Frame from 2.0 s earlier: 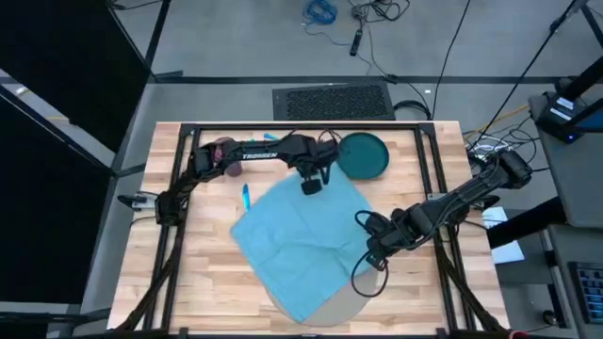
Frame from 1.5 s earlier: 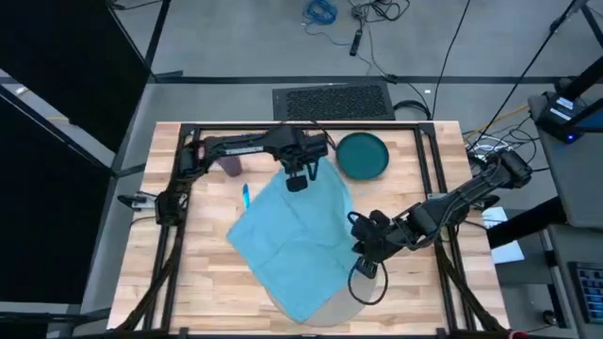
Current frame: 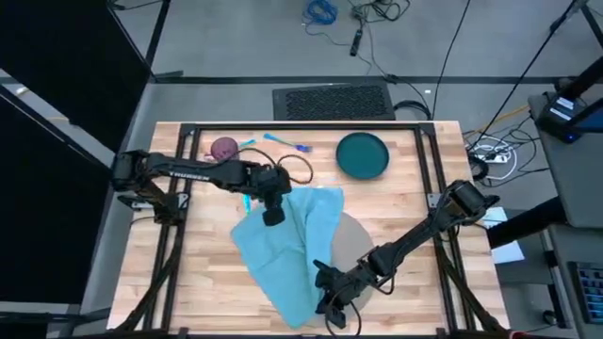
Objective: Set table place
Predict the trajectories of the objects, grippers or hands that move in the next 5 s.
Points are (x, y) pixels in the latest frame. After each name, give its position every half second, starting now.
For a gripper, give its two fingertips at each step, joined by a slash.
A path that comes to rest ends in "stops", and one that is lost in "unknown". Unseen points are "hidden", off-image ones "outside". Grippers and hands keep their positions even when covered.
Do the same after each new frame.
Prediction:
left gripper: (282, 199)/(286, 184) (290, 192)/(296, 176) (308, 189)/(313, 172) (331, 195)/(334, 178) (339, 200)/(342, 184) (334, 199)/(336, 183) (330, 198)/(333, 186) (329, 198)/(331, 193) (326, 198)/(328, 196) (311, 211)/(313, 209) (288, 217)/(290, 214)
right gripper: (314, 262)/(318, 283) (314, 255)/(317, 279) (358, 236)/(355, 250) (383, 220)/(379, 234) (392, 218)/(388, 231) (395, 218)/(391, 230) stops

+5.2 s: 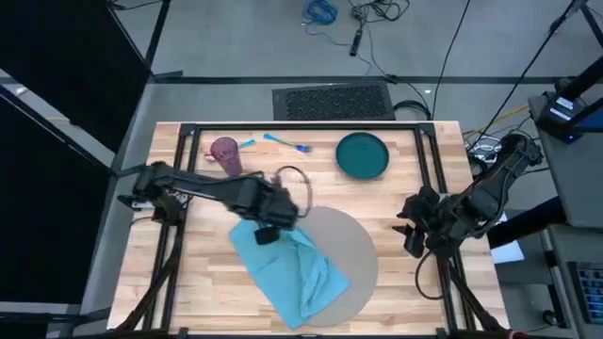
left gripper: (277, 218)/(279, 215) (247, 214)/(249, 211) (238, 216)/(240, 213) (240, 214)/(240, 210) (247, 219)/(242, 209) (273, 245)/(267, 231) (279, 267)/(274, 255) (285, 289)/(281, 280) (289, 302)/(286, 296) (289, 302)/(286, 298) (292, 301)/(290, 299)
right gripper: (397, 216)/(392, 228) (387, 221)/(383, 233) (361, 233)/(357, 246) (338, 243)/(335, 256) (334, 239)/(330, 252) (335, 249)/(333, 263) (334, 254)/(335, 267) (333, 260)/(336, 271) (333, 264)/(337, 272) (334, 266)/(336, 270) (336, 278)/(338, 282)

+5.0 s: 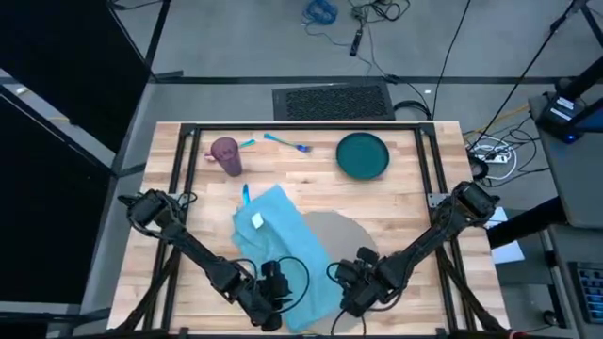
light blue cloth napkin: (289, 259) (289, 259) (289, 259) (289, 259) (289, 259) (288, 259) (284, 251) (282, 245) (281, 242) stops
left gripper: (292, 301)/(290, 299) (292, 302)/(290, 299) (291, 303)/(289, 301) (290, 305)/(288, 302) (290, 305)/(289, 302) (291, 305)/(289, 302) (304, 302)/(302, 300) (315, 302)/(313, 298) (326, 304)/(320, 296) (333, 296)/(323, 284) (335, 294)/(323, 281)
right gripper: (336, 278)/(338, 282) (342, 287)/(343, 291) (342, 288)/(344, 291) (342, 289)/(343, 292) (341, 287)/(342, 289) (341, 281)/(342, 283) (332, 254)/(333, 257) (326, 238)/(327, 241) (324, 232)/(325, 235) (321, 229)/(322, 232) (321, 228)/(322, 231)

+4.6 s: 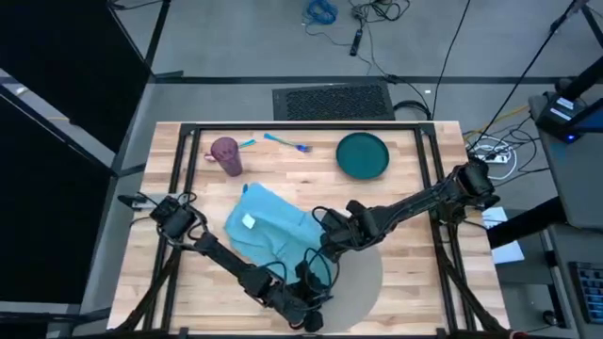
left gripper: (333, 296)/(322, 283) (335, 294)/(323, 280) (338, 291)/(323, 277) (338, 289)/(322, 274) (335, 288)/(319, 274) (334, 277)/(318, 266) (333, 271)/(317, 262) (325, 266)/(310, 257) (317, 270)/(302, 261) (311, 288)/(297, 278) (312, 300)/(299, 290)

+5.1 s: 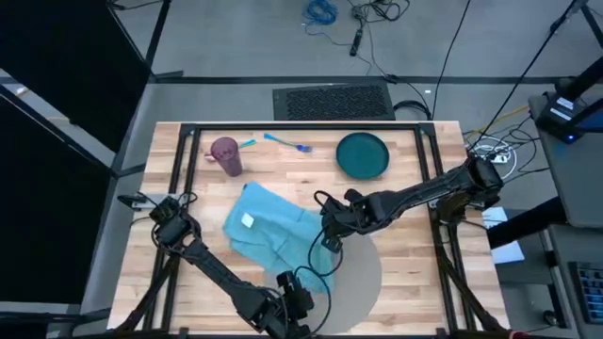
light blue cloth napkin: (280, 236) (281, 236) (281, 236) (280, 234) (280, 233) (280, 233) (281, 232) (283, 231) (278, 225) (275, 201) (285, 169)
round gray placemat: (323, 272) (323, 272) (323, 271) (322, 267) (321, 264) (321, 263) (320, 260) stops
left gripper: (313, 302)/(300, 292) (325, 299)/(314, 284) (327, 297)/(315, 284) (330, 296)/(317, 282) (334, 292)/(320, 278) (334, 289)/(320, 275) (332, 287)/(321, 275) (326, 283)/(319, 274) (308, 261)/(303, 255) (290, 210)/(285, 205) (282, 165)/(278, 160)
right gripper: (321, 218)/(322, 220) (322, 218)/(323, 220) (322, 218)/(323, 220) (322, 218)/(323, 220) (322, 218)/(323, 220) (322, 218)/(323, 220) (322, 217)/(323, 220) (325, 211)/(326, 213) (327, 205)/(328, 207) (318, 166)/(319, 169) (318, 127)/(319, 129)

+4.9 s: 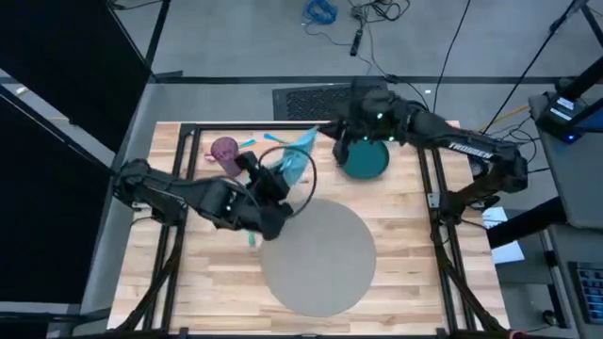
light blue cloth napkin: (284, 171) (293, 161) (301, 163) (295, 162) (295, 170) (301, 191) (308, 212) (313, 225) stops
left gripper: (284, 169)/(280, 165) (275, 146)/(272, 143) (279, 141)/(276, 138) (283, 153)/(280, 150) (288, 175)/(285, 171) (295, 211)/(292, 207) (302, 247)/(299, 243) (306, 266)/(301, 260) (305, 259)/(298, 248) (307, 248)/(298, 236) (308, 241)/(299, 228)
right gripper: (317, 127)/(318, 130) (326, 124)/(327, 127) (329, 104)/(330, 106) (326, 123)/(327, 126) (328, 144)/(329, 148) (335, 169)/(338, 174) (342, 193)/(346, 200) (345, 203)/(350, 212) (342, 191)/(347, 204) (339, 181)/(344, 195) (337, 177)/(343, 192)

